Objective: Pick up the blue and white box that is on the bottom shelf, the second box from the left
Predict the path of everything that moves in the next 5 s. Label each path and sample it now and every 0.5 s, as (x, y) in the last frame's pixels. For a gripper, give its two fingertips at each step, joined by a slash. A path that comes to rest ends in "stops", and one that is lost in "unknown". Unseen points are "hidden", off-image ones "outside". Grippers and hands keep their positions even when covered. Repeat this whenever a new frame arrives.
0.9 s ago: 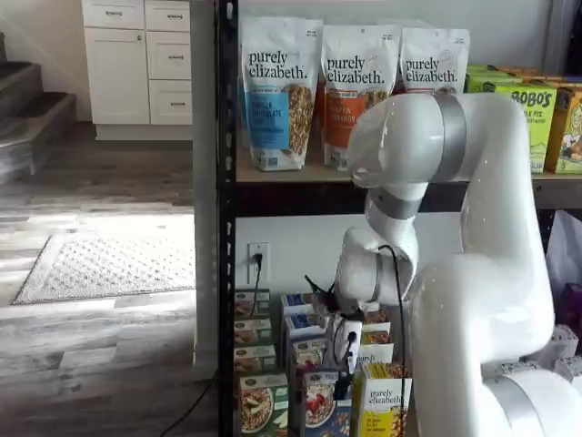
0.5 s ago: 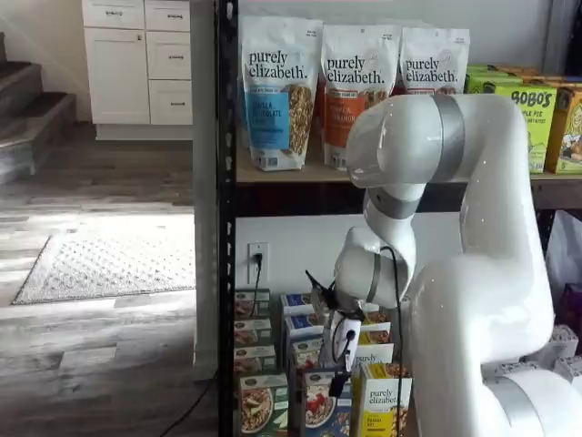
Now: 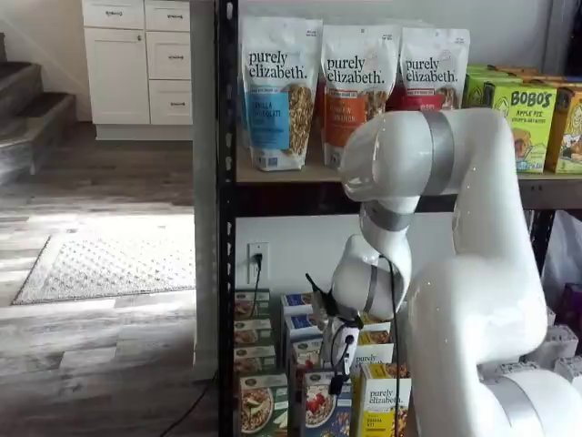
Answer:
robot gripper: (334, 394)/(329, 376) (334, 396)/(330, 377) (335, 398)/(331, 379) (336, 401)/(331, 381) (336, 403)/(332, 383) (336, 405)/(332, 385) (334, 406)/(331, 389) (333, 407)/(330, 392) (332, 408)/(330, 395) (332, 406)/(330, 393) (334, 415)/(332, 402)

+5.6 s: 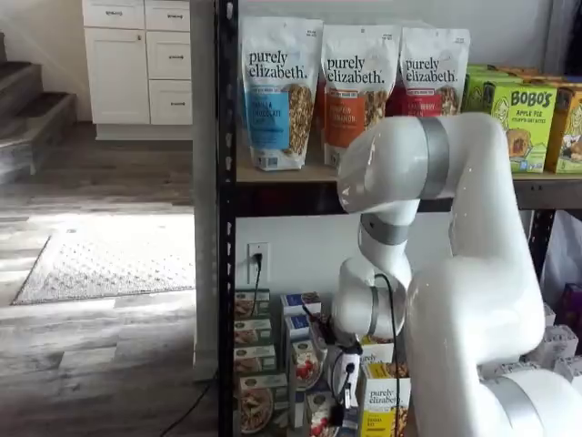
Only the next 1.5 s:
blue and white cereal box: (332, 430) (336, 417) (341, 404) (344, 397)
robot gripper: (336, 425)/(334, 412) (342, 410)/(339, 397) (348, 396)/(345, 383) (352, 387)/(348, 374)

